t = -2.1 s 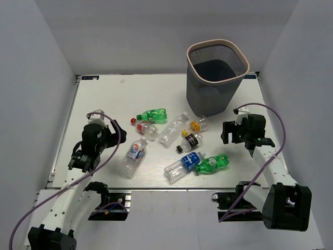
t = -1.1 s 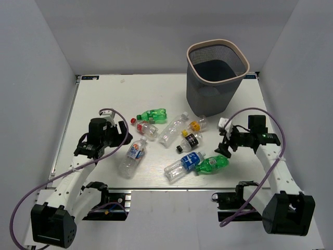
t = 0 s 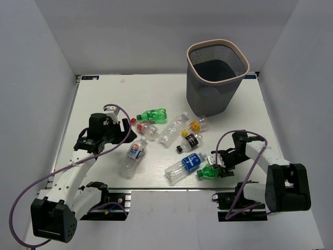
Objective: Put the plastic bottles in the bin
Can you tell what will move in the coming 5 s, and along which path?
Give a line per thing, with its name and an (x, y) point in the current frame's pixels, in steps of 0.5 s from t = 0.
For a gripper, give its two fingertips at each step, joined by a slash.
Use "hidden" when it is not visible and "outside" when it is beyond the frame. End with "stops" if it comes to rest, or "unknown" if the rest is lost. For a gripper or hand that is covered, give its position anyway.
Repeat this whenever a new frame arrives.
green soda bottle: (214, 170) (214, 152) (205, 94) (208, 47) (208, 92) (208, 92) (209, 92) (209, 91) (211, 89) stops
clear bottle with blue and orange label: (133, 157) (133, 157) (133, 157) (133, 157) (134, 156) (138, 152) (168, 107) (201, 63) (209, 56) (206, 48) hidden
robot's left gripper: (124, 136)/(136, 135) (126, 138)/(139, 136) (123, 140)/(137, 138) (125, 142)/(140, 142) (128, 146)/(144, 147) (134, 154)/(142, 155) (165, 107)/(174, 111) (202, 57)/(209, 59) (208, 49)/(213, 48) (200, 47)/(210, 42) (180, 61)/(195, 60)
robot's right gripper: (217, 175)/(212, 162) (217, 161)/(213, 150) (199, 99)/(203, 87) (200, 49)/(213, 37) (211, 59)/(212, 59) (201, 108)/(206, 91) (204, 143)/(204, 141) (205, 156)/(204, 151) (204, 160)/(203, 154) (202, 161)/(202, 147) (199, 164)/(196, 149)

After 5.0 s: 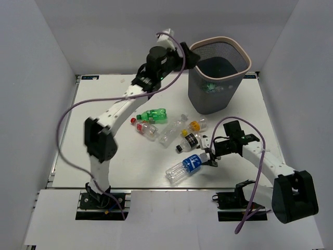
clear bottle with blue label: (185, 167) (185, 168) (184, 161) (177, 122) (191, 57) (208, 66) (213, 80) stops
clear bottle with red cap: (145, 128) (145, 128) (145, 128) (145, 128) (145, 128) (145, 128) (145, 128) (147, 121) (162, 70) (200, 44) (222, 63)
robot's left gripper: (184, 59)/(199, 57) (136, 121)/(153, 117) (137, 138)/(151, 129) (136, 142)/(148, 130) (136, 140)/(148, 128) (137, 141)/(149, 129) (143, 135)/(153, 124) (145, 133)/(154, 126) (162, 78)/(173, 75) (197, 54)/(206, 53) (196, 56)/(208, 54)
robot's right gripper: (199, 164)/(196, 149) (197, 169)/(190, 155) (197, 170)/(192, 162) (187, 130)/(187, 119) (199, 68)/(208, 59) (211, 63)/(227, 53) (206, 98)/(213, 89) (201, 134)/(204, 117) (203, 152)/(202, 135) (202, 158)/(201, 142) (198, 154)/(197, 138)

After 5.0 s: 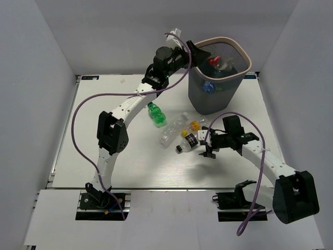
clear bottle with red cap: (222, 63) (216, 73) (214, 75) (214, 75) (214, 75) (214, 75) hidden (212, 75) stops
clear bottle with black cap: (190, 142) (190, 142) (190, 142) (189, 148) (186, 135) (185, 102) (204, 62) (220, 72) stops
green soda bottle: (157, 114) (157, 114) (157, 114) (157, 114) (156, 112) (156, 111) (156, 111) (157, 110) (162, 108) (163, 106) (164, 105)
robot's left gripper: (197, 55)/(210, 53) (151, 99)/(167, 99) (139, 128)/(155, 126) (145, 117)/(160, 113) (146, 110)/(161, 104) (146, 113)/(161, 107) (148, 110)/(162, 105) (149, 113)/(163, 108) (157, 110)/(163, 108) (154, 111)/(166, 108) (158, 111)/(171, 108)
robot's right gripper: (198, 154)/(198, 138) (194, 147)/(192, 132) (193, 146)/(189, 135) (196, 150)/(190, 137) (198, 157)/(193, 147) (185, 107)/(187, 93) (204, 67)/(214, 57) (211, 70)/(222, 60) (200, 116)/(204, 98) (201, 136)/(201, 118) (201, 138)/(201, 121)

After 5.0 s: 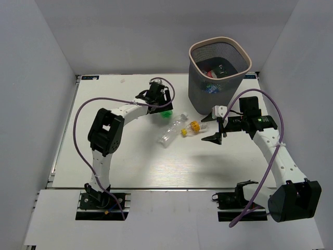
green soda bottle: (164, 105) (162, 105) (166, 41) (201, 38) (215, 65) (219, 78) (219, 78) (219, 78) (219, 78) hidden hidden
clear bottle with yellow cap: (196, 127) (196, 127) (196, 127) (196, 127) (196, 127) (196, 127) (196, 127) (195, 127) (199, 135) (204, 76) (209, 71)
robot's left gripper: (158, 111)/(171, 108) (159, 114)/(169, 112) (165, 58)/(176, 56) (201, 47)/(209, 47) (203, 49)/(213, 50) (155, 86)/(171, 87) (137, 133)/(152, 131) (144, 129)/(159, 131) (156, 127)/(170, 134) (160, 127)/(174, 135) (163, 125)/(177, 133)
robot's right gripper: (201, 138)/(201, 121) (201, 139)/(200, 124) (200, 141)/(200, 141) (199, 144)/(199, 144) (199, 148)/(198, 139) (195, 142)/(193, 128) (196, 133)/(194, 118) (195, 131)/(193, 122) (197, 144)/(193, 132) (197, 75)/(207, 63) (206, 60)/(224, 50)

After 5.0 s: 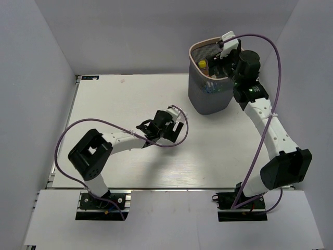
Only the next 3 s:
clear unlabelled bottle: (175, 127) (176, 125) (192, 92) (220, 49) (222, 43) (218, 64) (221, 65)
robot's left gripper: (163, 125)/(177, 133) (172, 129)/(175, 131) (176, 75)/(184, 79) (214, 59)/(222, 62) (216, 44)/(225, 46) (206, 51)/(224, 52) (168, 71)/(187, 78)
robot's right gripper: (206, 60)/(224, 50) (213, 79)/(224, 72) (204, 121)/(207, 116) (203, 147)/(203, 147) (204, 157)/(204, 155) (203, 159)/(206, 147) (201, 149)/(210, 139)

